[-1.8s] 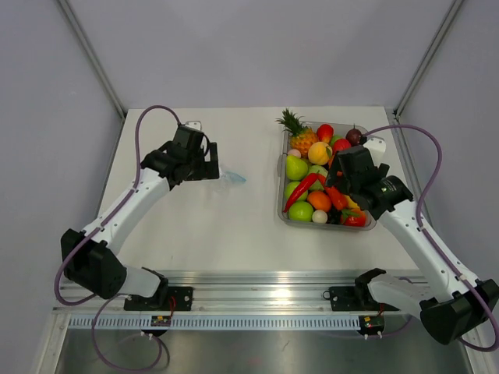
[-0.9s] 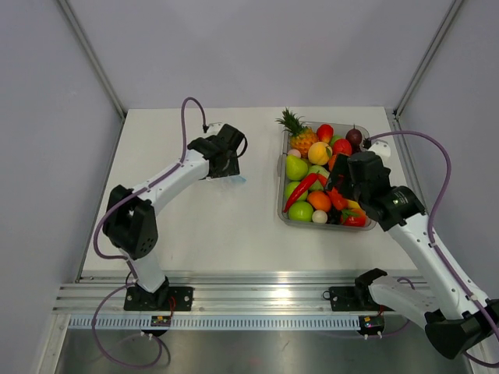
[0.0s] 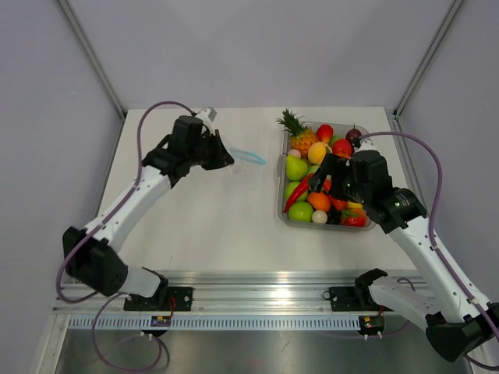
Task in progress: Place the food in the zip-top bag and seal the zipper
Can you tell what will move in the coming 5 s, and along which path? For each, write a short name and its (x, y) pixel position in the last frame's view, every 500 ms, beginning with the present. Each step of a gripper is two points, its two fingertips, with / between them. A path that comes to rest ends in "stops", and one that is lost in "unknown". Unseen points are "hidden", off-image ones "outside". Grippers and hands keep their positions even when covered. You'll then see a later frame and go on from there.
clear zip-top bag with blue zipper: (242, 159) (258, 164) (260, 168) (260, 169) (259, 172) (260, 170) (262, 172) (266, 185) (267, 184) (264, 182) (255, 183)
robot's left gripper: (234, 160)/(234, 160) (250, 167)/(250, 167) (249, 169)/(249, 169) (248, 172)/(248, 172) (247, 172)/(247, 172) (247, 173)/(247, 173) (241, 160)/(245, 171) (239, 162)/(250, 162) (251, 180)/(264, 175) (263, 182)/(267, 180) (245, 172)/(245, 172)
robot's right gripper: (309, 180)/(334, 187) (286, 168)/(303, 177) (291, 170)/(303, 183) (281, 169)/(289, 183) (265, 172)/(268, 184) (266, 171)/(266, 171) (281, 160)/(281, 160) (279, 172)/(279, 172) (277, 165)/(277, 165) (274, 166)/(274, 166) (277, 170)/(277, 170)

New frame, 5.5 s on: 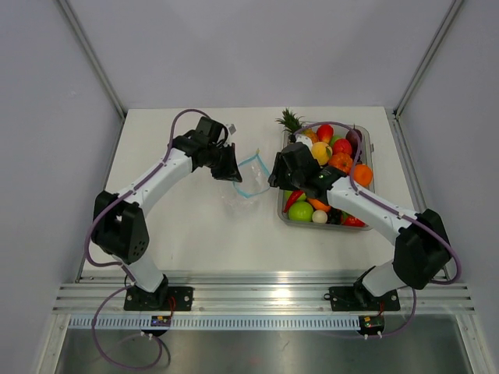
clear zip-top bag with blue zipper: (246, 185) (250, 185) (251, 185) (251, 185) (250, 185) (251, 185) (252, 185) (255, 184) (260, 186) stops
red chili pepper: (300, 190) (300, 190) (300, 192) (289, 174) (274, 155) (263, 158) (258, 158) (257, 167) (266, 178) (273, 180) (269, 182)
robot's left gripper: (241, 179)/(241, 179) (245, 183)/(245, 183) (246, 184)/(246, 184) (244, 182)/(244, 182) (246, 184)/(246, 184) (247, 183)/(247, 183) (246, 185)/(246, 185) (249, 180)/(249, 180) (258, 176)/(258, 176) (265, 178)/(265, 178) (265, 179)/(265, 179)
robot's right gripper: (270, 179)/(282, 181) (294, 180)/(311, 187) (297, 183)/(309, 189) (303, 176)/(310, 180) (272, 148)/(281, 151) (258, 156)/(267, 158) (256, 147)/(264, 149) (254, 164)/(263, 166) (261, 173)/(270, 175) (271, 175)/(280, 176) (267, 170)/(276, 171)

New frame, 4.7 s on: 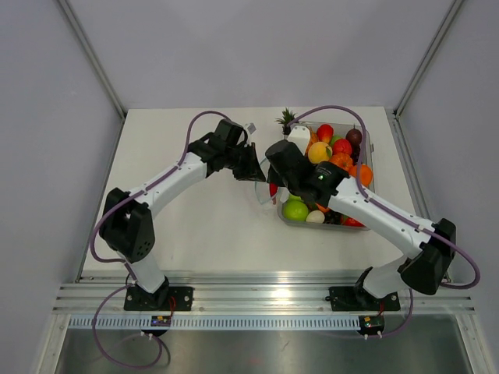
clear zip-top bag with blue zipper: (264, 185) (264, 185) (260, 186) (262, 182) (263, 181) (259, 179) (258, 164) (253, 165) (252, 165) (256, 172) (260, 176)
red chili pepper: (274, 180) (264, 183) (266, 183) (266, 177) (266, 176) (258, 173) (255, 160) (255, 164) (256, 163) (260, 170) (263, 173)
robot's left gripper: (265, 179)/(265, 179) (265, 179)/(265, 179) (261, 179)/(261, 179) (260, 177)/(260, 177) (260, 177)/(260, 177) (249, 179)/(249, 179) (247, 174)/(247, 174) (244, 159)/(244, 159) (248, 157)/(248, 157) (251, 171)/(251, 171) (259, 175)/(259, 175)
robot's right gripper: (271, 171)/(281, 172) (262, 176)/(271, 176) (258, 182)/(277, 183) (270, 171)/(286, 172) (278, 173)/(280, 173) (280, 168)/(280, 168) (272, 146)/(272, 146) (271, 164)/(271, 164) (268, 160)/(268, 160) (271, 169)/(275, 170) (268, 161)/(275, 162)

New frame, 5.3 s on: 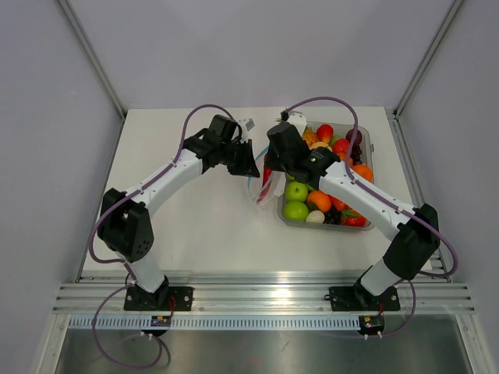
red chili pepper: (266, 176) (266, 176) (265, 178) (266, 175) (261, 174) (258, 181) stops
orange carrot with green leaves: (335, 196) (335, 196) (335, 196) (335, 196) (335, 196) (335, 196) (335, 196) (335, 196) (336, 197) (335, 199) (328, 179)
robot's left gripper: (259, 175)/(259, 175) (259, 175)/(259, 175) (261, 175)/(261, 175) (260, 170)/(260, 170) (259, 171)/(259, 171) (251, 155)/(251, 155) (247, 176)/(247, 176) stops
robot's right gripper: (267, 158)/(274, 159) (270, 155)/(270, 155) (269, 163)/(269, 163) (271, 151)/(271, 151) (269, 163)/(275, 163) (268, 156)/(268, 156) (262, 171)/(274, 172) (308, 166)/(326, 169) (318, 190)/(335, 189) (325, 189)/(335, 188) (329, 172)/(338, 172)

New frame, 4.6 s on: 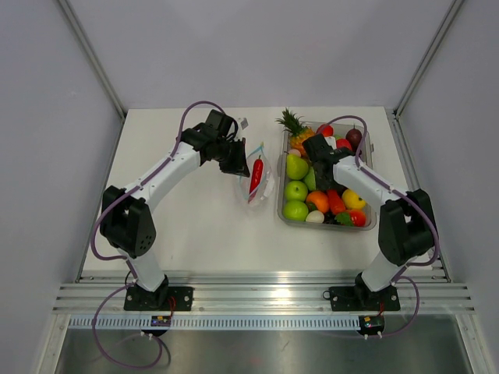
clear zip-top bag with blue zipper: (256, 177) (257, 178) (258, 179) (258, 180) (255, 183) (252, 188) (256, 188) (249, 194) (250, 191) (251, 190) (249, 187)
red chili pepper: (256, 178) (258, 179) (258, 179) (259, 180) (256, 183) (254, 187) (257, 186) (253, 193) (257, 191) (259, 188) (255, 184)
orange carrot with green leaves: (334, 199) (326, 171) (287, 151) (260, 161) (258, 179) (260, 187) (260, 186) (260, 196) (262, 192) (263, 188) (258, 184)
robot's left gripper: (249, 175)/(249, 175) (251, 175)/(251, 175) (252, 176)/(252, 176) (252, 174)/(252, 174) (255, 170)/(255, 170) (258, 170)/(258, 170) (259, 174)/(259, 174) (262, 177)/(262, 177) (262, 176)/(262, 176) (263, 175)/(263, 175) (250, 157)/(250, 157)
robot's right gripper: (327, 188)/(335, 187) (326, 158)/(335, 159) (265, 130)/(273, 131) (258, 142)/(265, 144) (257, 163)/(265, 165) (259, 175)/(266, 177) (264, 167)/(271, 171) (262, 186)/(269, 189) (264, 184)/(277, 188) (276, 179)/(288, 182) (266, 170)/(266, 170)

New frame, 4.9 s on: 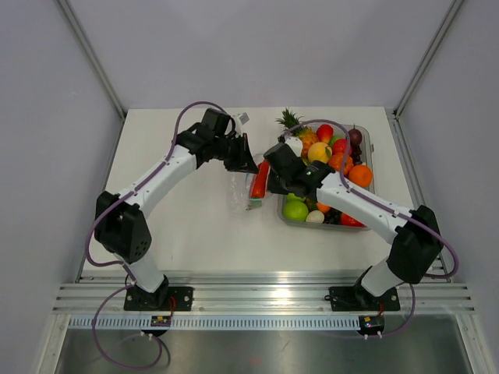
clear zip-top bag with blue zipper: (249, 187) (248, 188) (248, 189) (248, 189) (249, 189) (250, 189) (251, 189) (249, 188) (244, 187) (247, 184) (255, 180)
red chili pepper: (257, 183) (250, 186) (248, 188) (250, 188) (251, 188) (252, 187) (253, 187) (248, 187) (238, 186) (240, 183) (251, 179)
orange carrot with green leaves: (260, 182) (252, 187) (249, 189) (252, 188) (253, 188) (253, 188) (254, 188) (251, 187) (246, 185) (250, 180) (260, 175)
orange fruit with green leaf: (319, 202) (319, 202) (319, 202) (319, 202) (321, 201) (319, 193) (314, 183) (274, 176) (264, 188) (264, 192) (269, 191)
robot's left gripper: (258, 170)/(258, 170) (239, 172)/(239, 172) (244, 183)/(244, 183) (248, 182)/(248, 182) (248, 182)/(248, 182) (249, 182)/(249, 182) (250, 183)/(250, 183) (250, 181)/(250, 181) (258, 180)/(258, 180) (263, 179)/(263, 179) (269, 174)/(269, 174)
robot's right gripper: (271, 185)/(271, 185) (262, 170)/(262, 170) (273, 171)/(291, 173) (311, 187)/(332, 188) (313, 205)/(333, 204) (315, 203)/(331, 202) (313, 186)/(329, 186) (260, 176)/(275, 173) (260, 196)/(275, 193) (258, 199)/(272, 196) (273, 191)/(286, 192)

